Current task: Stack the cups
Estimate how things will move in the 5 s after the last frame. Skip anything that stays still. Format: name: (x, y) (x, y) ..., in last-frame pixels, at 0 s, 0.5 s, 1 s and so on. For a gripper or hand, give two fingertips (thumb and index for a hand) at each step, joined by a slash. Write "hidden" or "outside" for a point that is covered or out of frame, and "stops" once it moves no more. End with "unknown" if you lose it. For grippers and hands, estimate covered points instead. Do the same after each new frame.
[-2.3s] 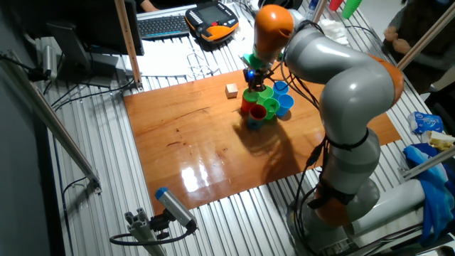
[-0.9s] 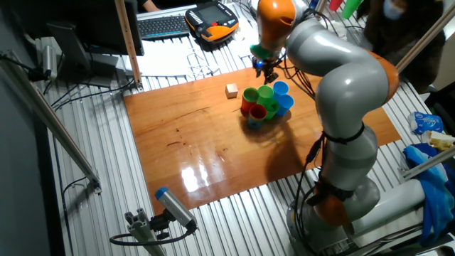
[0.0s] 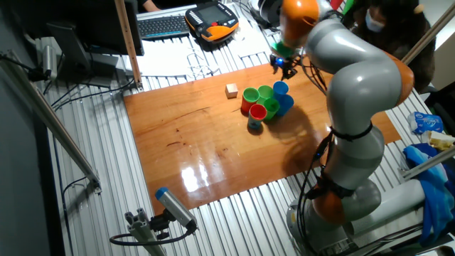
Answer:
gripper: (275, 74)/(281, 79) (288, 73)/(289, 74) (296, 72)/(296, 72) (296, 72)/(296, 72) (292, 73)/(294, 76) (287, 80)/(290, 84) (285, 84)/(288, 89) (283, 88)/(285, 92) (281, 90)/(283, 95) (280, 92)/(282, 97) (281, 94)/(281, 95)

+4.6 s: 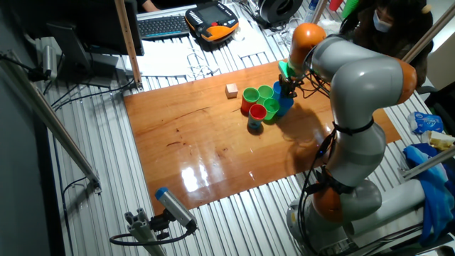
blue cup: (279, 91) (278, 90) (280, 88) (280, 88) (280, 88) (281, 87) (282, 86) (283, 85) (282, 82) (277, 80) (274, 83)
blue cup: (284, 105) (286, 102) (289, 99) (289, 99) (289, 99) (290, 98) (291, 97) (292, 96) (291, 93) (285, 92) (281, 96)
gripper: (280, 93)/(282, 97) (281, 94)/(281, 95) (284, 90)/(285, 90) (284, 90)/(284, 91) (284, 90)/(284, 91) (284, 90)/(285, 90) (284, 90)/(285, 90) (286, 88)/(286, 89) (287, 84)/(287, 85) (282, 82)/(282, 83) (278, 87)/(278, 87)

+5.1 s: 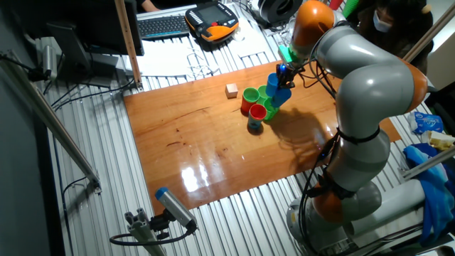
blue cup: (273, 84) (270, 87) (269, 87) (269, 86) (269, 85) (269, 88) (268, 92) stops
blue cup: (281, 97) (278, 99) (277, 100) (277, 98) (277, 98) (276, 101) stops
gripper: (277, 87)/(278, 88) (274, 90)/(274, 91) (273, 90)/(273, 91) (273, 89)/(273, 89) (273, 88)/(274, 90) (273, 88)/(274, 90) (273, 88)/(274, 90) (271, 88)/(273, 92) (269, 91)/(272, 96) (268, 92)/(271, 97) (269, 95)/(270, 96)

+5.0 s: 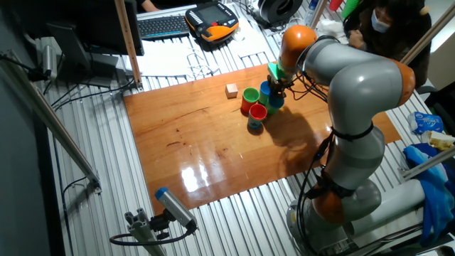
blue cup: (266, 91) (269, 87) (274, 82) (275, 81) (274, 81) (270, 81) (265, 82) (263, 83) (262, 83) (261, 84) (257, 85)
blue cup: (275, 104) (279, 100) (286, 95) (287, 93) (286, 93) (279, 94) (273, 96) (272, 96) (274, 96) (271, 97) (266, 98)
green cup: (265, 95) (268, 91) (274, 86) (274, 84) (273, 83) (269, 85) (264, 86) (262, 86) (261, 87) (259, 88) (256, 88)
green cup: (274, 106) (278, 102) (284, 97) (284, 96) (284, 95) (277, 97) (271, 98) (270, 98) (272, 98) (269, 99) (265, 101)
gripper: (269, 95)/(270, 96) (273, 90)/(274, 91) (279, 86)/(280, 87) (281, 83)/(282, 85) (281, 83)/(282, 84) (274, 83)/(275, 85) (268, 85)/(269, 87) (268, 86)/(269, 88) (268, 87)/(269, 88) (267, 87)/(268, 89) (263, 87)/(263, 89)

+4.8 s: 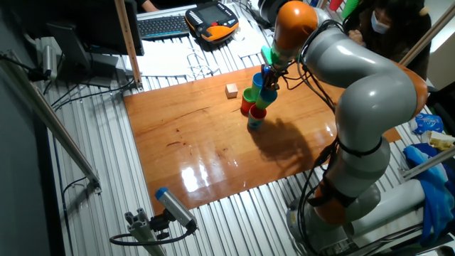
blue cup: (258, 85) (257, 85) (256, 86) (254, 88) (252, 88) (252, 87) (251, 87) (251, 87) (250, 95) stops
blue cup: (267, 97) (265, 98) (264, 100) (262, 102) (259, 102) (259, 101) (259, 101) (259, 101) (255, 109) stops
green cup: (257, 88) (256, 89) (255, 90) (253, 91) (250, 91) (250, 90) (250, 90) (250, 90) (249, 97) stops
green cup: (265, 100) (264, 101) (262, 102) (261, 105) (258, 105) (257, 104) (257, 104) (257, 104) (255, 111) stops
human hand on the right: outside outside outside (278, 110)/(273, 122) (265, 115)/(262, 123) (268, 114)/(269, 120) outside outside outside (360, 30)/(356, 35) (367, 23)/(363, 29)
human hand on the left: (360, 35)/(355, 32) (360, 35)/(355, 32) (358, 33)/(352, 31) outside outside outside outside outside outside outside (377, 41)/(370, 45)

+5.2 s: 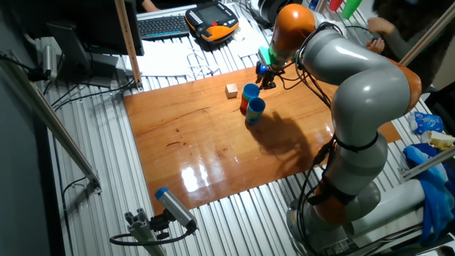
human hand on the right: (372, 19)/(368, 26) (369, 42)/(361, 44) (382, 46)/(376, 50) (393, 49)/(390, 55) (390, 46)/(385, 49) (395, 46)/(390, 49) (387, 47)/(385, 53) (402, 67)/(399, 71) (401, 70)/(398, 75) stops
human hand on the left: (377, 41)/(370, 45) outside outside outside outside (390, 46)/(385, 50) (378, 46)/(372, 49) outside outside outside outside
gripper: (257, 83)/(259, 88) (256, 80)/(260, 85) (254, 80)/(259, 85) (254, 83)/(259, 87) (253, 87)/(259, 90) (251, 88)/(259, 92) (251, 88)/(261, 92) (252, 86)/(261, 90) (251, 89)/(260, 93) stops

